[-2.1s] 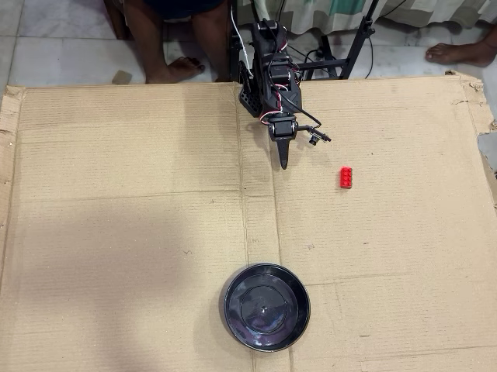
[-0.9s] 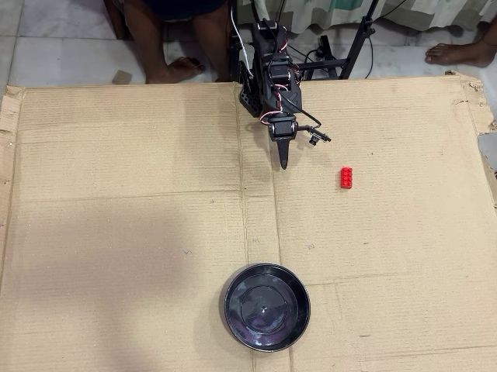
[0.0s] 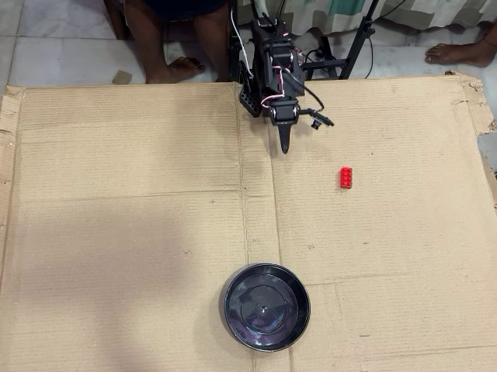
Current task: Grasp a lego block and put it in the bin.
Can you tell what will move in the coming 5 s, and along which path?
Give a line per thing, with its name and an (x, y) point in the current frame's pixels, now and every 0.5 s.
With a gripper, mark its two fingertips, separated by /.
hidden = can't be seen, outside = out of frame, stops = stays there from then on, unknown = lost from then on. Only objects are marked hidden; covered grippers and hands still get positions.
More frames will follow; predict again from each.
gripper: (285, 154)/(285, 154) (305, 135)/(305, 135) (325, 132)/(325, 132) (342, 123)/(342, 123) (347, 124)/(347, 124) (353, 133)/(353, 133) (353, 142)/(336, 148) (362, 155)/(344, 157) (360, 163)/(341, 162) (354, 166)/(336, 165) (359, 171)/(341, 169)

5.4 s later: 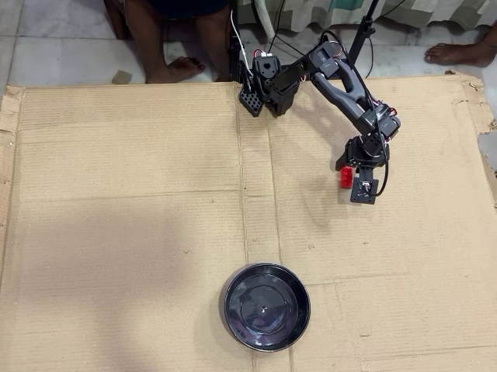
red lego block: (346, 177) (346, 177) (345, 181) (347, 197) (347, 230) (326, 264) (290, 286) (272, 294) (270, 296) (276, 312) (276, 312)
gripper: (357, 173)/(340, 172) (357, 178)/(341, 176) (355, 179)/(347, 178) (355, 193)/(347, 192) (363, 235)/(354, 233) (337, 268)/(328, 266) (299, 294)/(290, 292) (283, 303)/(274, 301) (279, 299)/(271, 297) (279, 299)/(261, 294) (280, 273)/(263, 266)

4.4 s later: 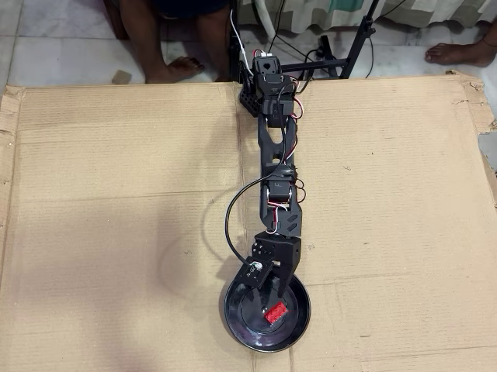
gripper: (279, 299)/(262, 294) (279, 282)/(262, 275) (300, 255)/(282, 250) (315, 233)/(315, 233) (319, 194)/(319, 194) (282, 168)/(282, 168) (278, 163)/(278, 163) (293, 157)/(293, 157) (290, 159)/(290, 159) stops

